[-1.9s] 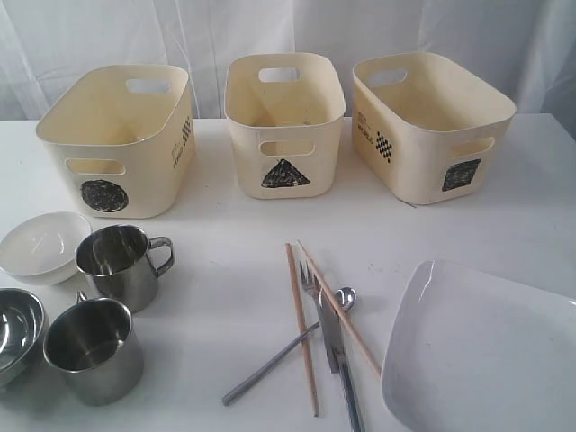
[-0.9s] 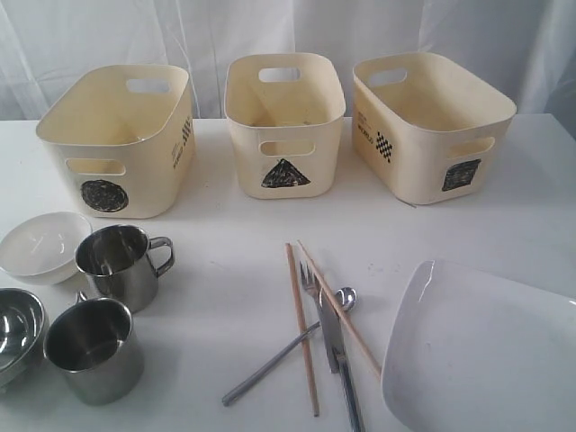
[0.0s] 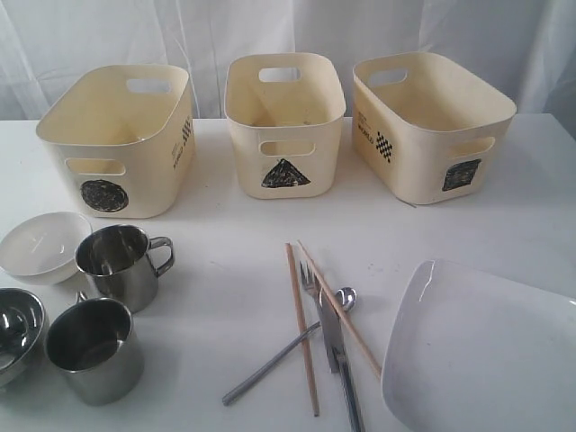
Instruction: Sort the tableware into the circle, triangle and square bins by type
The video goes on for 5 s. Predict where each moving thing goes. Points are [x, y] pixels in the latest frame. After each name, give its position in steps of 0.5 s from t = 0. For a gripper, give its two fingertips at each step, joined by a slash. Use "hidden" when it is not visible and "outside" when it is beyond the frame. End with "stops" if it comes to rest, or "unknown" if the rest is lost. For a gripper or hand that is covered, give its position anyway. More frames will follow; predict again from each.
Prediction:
steel bowl: [9, 335] [11, 330] [8, 283] [2, 132] [38, 33] [95, 93] [114, 142] [114, 146] stops
robot's left gripper: outside outside outside outside outside [78, 37]/[104, 41] outside outside outside outside/[19, 176] [8, 223]/[23, 217]

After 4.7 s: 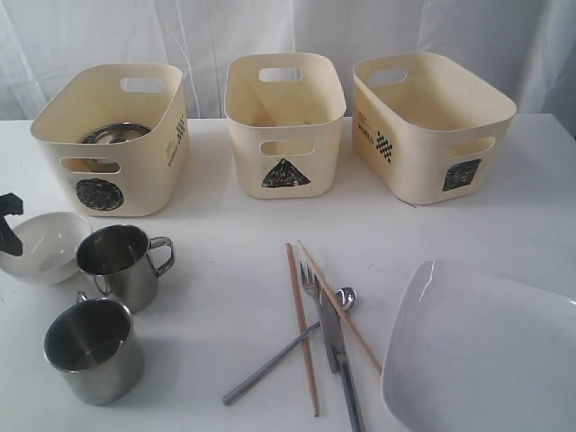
small white bowl: [45, 247] hidden hidden [86, 22] [106, 139] [108, 142] [108, 142] [108, 142] [108, 142] [108, 142] hidden
steel mug: [121, 268] [121, 268] [121, 268] [121, 268] [121, 268] [121, 268] [121, 268] [120, 256] [68, 101] [72, 55] [101, 108]
robot's left gripper: outside/[32, 200] [1, 215]/[8, 213] outside outside [72, 29]/[115, 27] outside/[27, 68] [77, 194]/[123, 182] [96, 197]/[120, 191] outside outside [66, 4]/[99, 9]

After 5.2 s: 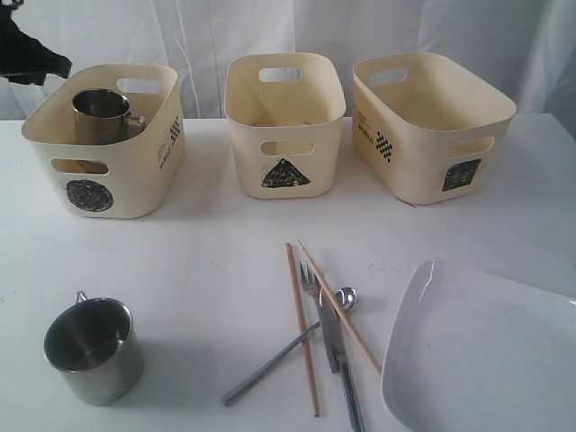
steel mug: [95, 350] [95, 350] [75, 321] [28, 249] [45, 198] [79, 154] [113, 109] [123, 122] stops
robot's left gripper: outside/[65, 4] [69, 151]/[82, 152] [64, 296]/[105, 300] [57, 255]/[67, 258] outside outside outside outside outside outside outside

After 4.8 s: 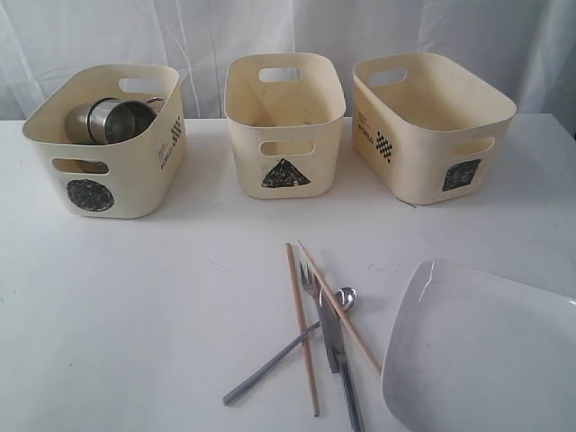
robot's right gripper: outside outside outside outside outside outside outside outside outside outside [562, 309]/[562, 309]

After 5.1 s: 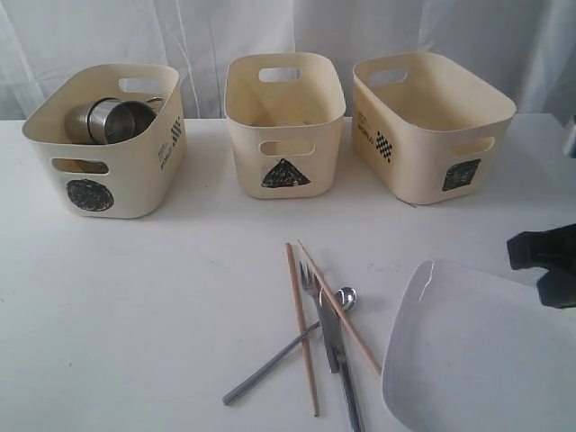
wooden chopstick: [339, 309] [339, 309] [339, 309] [339, 309] [339, 309] [342, 308] [284, 122] [303, 106] [322, 89] [301, 91] [251, 105]
robot's right gripper: [547, 297]/[547, 297] [409, 243]/[409, 243] [348, 198]/[348, 198] [325, 267]/[345, 259] [308, 282]/[328, 276] [311, 275]/[315, 274] [267, 45]/[272, 46] outside [334, 7]/[339, 7] [306, 24]/[334, 24] [305, 32]/[325, 30]

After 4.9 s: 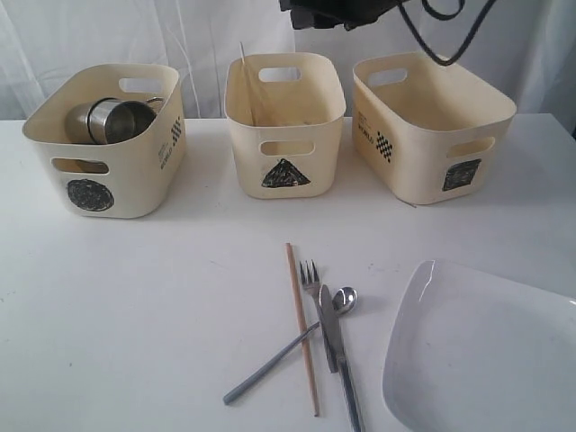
wooden chopstick: [302, 329] [302, 329] [302, 329] [302, 329] [302, 329] [302, 329] [302, 329] [302, 329] [302, 329] [297, 329] [284, 330]
steel fork: [320, 314] [320, 314] [320, 314] [320, 314] [320, 314] [320, 314] [320, 314] [320, 314] [320, 314] [304, 315] [287, 317]
steel table knife: [341, 358] [341, 358] [341, 358] [341, 358] [341, 358] [341, 358] [341, 358] [341, 358] [341, 358] [329, 359] [313, 361]
long steel spoon: [292, 345] [292, 345] [292, 345] [292, 345] [292, 345] [292, 345] [292, 345] [292, 345] [292, 345] [278, 345] [260, 344]
robot's right gripper: [296, 27]/[322, 26] [375, 88]/[375, 88] [413, 91]/[413, 91] [430, 209]/[430, 209] [341, 275]/[373, 271] [272, 326]/[311, 315] [303, 296]/[338, 282] [318, 340]/[355, 328] [293, 331]/[328, 322] [302, 340]/[323, 335] [300, 339]/[312, 336]

